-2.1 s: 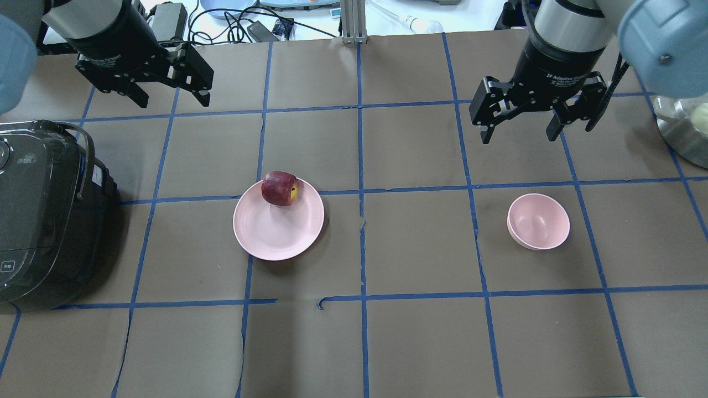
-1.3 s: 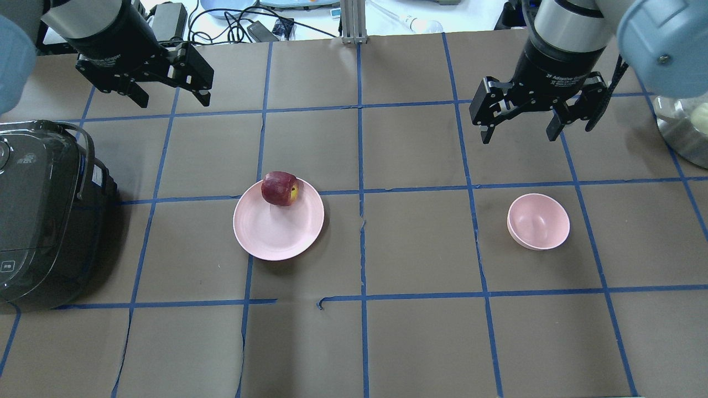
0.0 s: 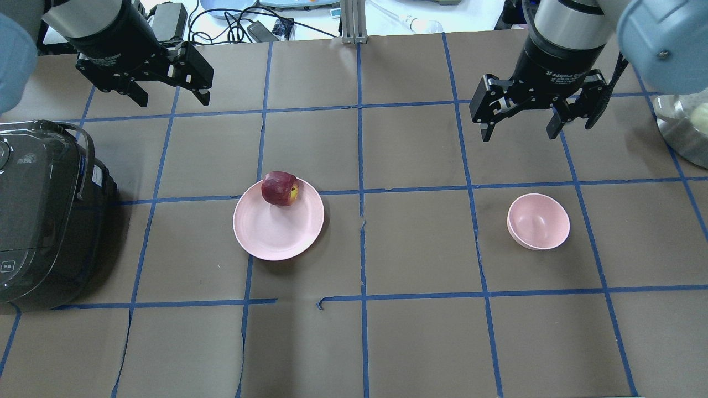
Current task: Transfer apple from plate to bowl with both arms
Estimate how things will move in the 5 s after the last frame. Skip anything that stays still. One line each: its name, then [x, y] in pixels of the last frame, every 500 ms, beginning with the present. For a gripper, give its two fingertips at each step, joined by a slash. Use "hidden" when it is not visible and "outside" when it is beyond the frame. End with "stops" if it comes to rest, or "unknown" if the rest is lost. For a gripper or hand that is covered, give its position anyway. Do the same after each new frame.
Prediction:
small pink bowl: [538, 221] [538, 221] [538, 221] [538, 221] [538, 221] [538, 221] [538, 221] [535, 219] [526, 216] [492, 212] [457, 208]
robot's left gripper: [149, 102]/[206, 100] [145, 102]/[203, 99] [144, 103]/[202, 97] [137, 104]/[196, 99] [142, 106]/[200, 102] [161, 117]/[216, 113] [211, 162]/[258, 160] [237, 174]/[278, 176] [252, 172]/[291, 174] [258, 177]/[295, 179] [260, 183]/[296, 185]
robot's right gripper: [487, 137]/[547, 135] [487, 136]/[547, 134] [487, 134]/[545, 132] [518, 122]/[573, 120] [552, 132]/[597, 125] [552, 175]/[590, 166] [539, 208]/[574, 199] [539, 218]/[562, 213] [552, 213]/[553, 213] [528, 190]/[529, 190] [468, 194]/[469, 193]

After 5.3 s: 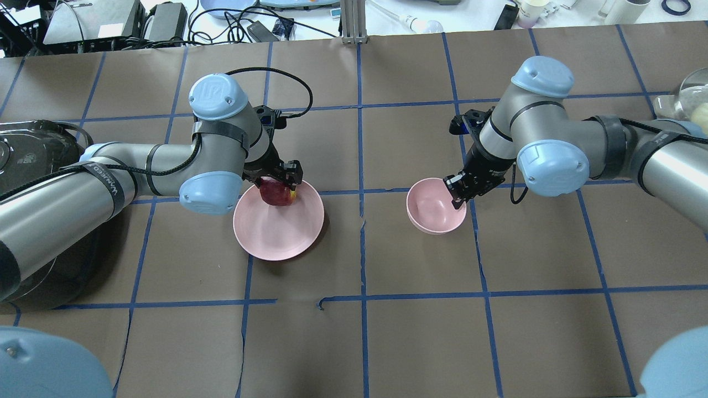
red apple: [278, 190] [270, 184] [273, 177] [312, 178] [380, 186] [418, 197] [428, 210] [434, 220] [440, 230] [435, 235] [423, 236]
small pink bowl: [436, 206] [428, 214] [425, 218] [425, 218] [425, 218] [425, 218] [425, 218] [432, 222] [439, 228] [436, 232] [424, 232]
robot's left gripper: [262, 184]/[293, 186] [256, 179]/[286, 181] [252, 170]/[284, 172] [283, 161]/[317, 159] [359, 173]/[394, 167] [409, 200]/[444, 192] [411, 208]/[445, 201] [402, 198]/[444, 192] [364, 165]/[409, 160] [297, 144]/[343, 139] [214, 130]/[264, 129]
robot's right gripper: [457, 205]/[458, 205] [448, 214]/[449, 214] [439, 213]/[461, 211] [460, 170]/[501, 166] [515, 117]/[563, 115] [529, 104]/[580, 102] [529, 104]/[580, 101] [529, 104]/[580, 101] [531, 97]/[584, 93] stops

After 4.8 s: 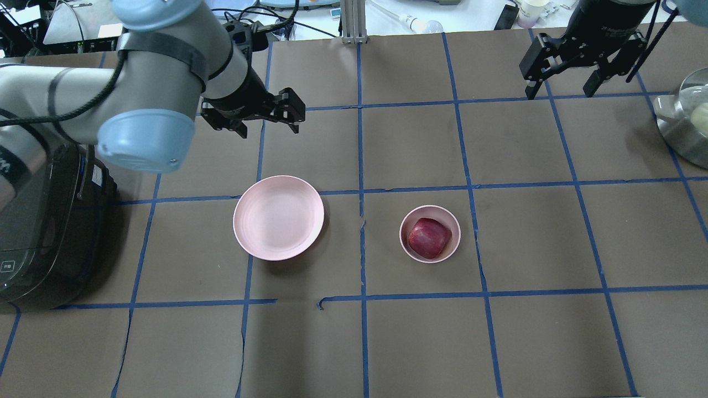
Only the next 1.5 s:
robot's left gripper: [251, 134]/[298, 129] [195, 127]/[248, 127] [183, 114]/[238, 114] [181, 112]/[235, 111]
robot's right gripper: [530, 96]/[584, 93] [530, 94]/[584, 92] [516, 93]/[572, 92] [491, 97]/[548, 98]

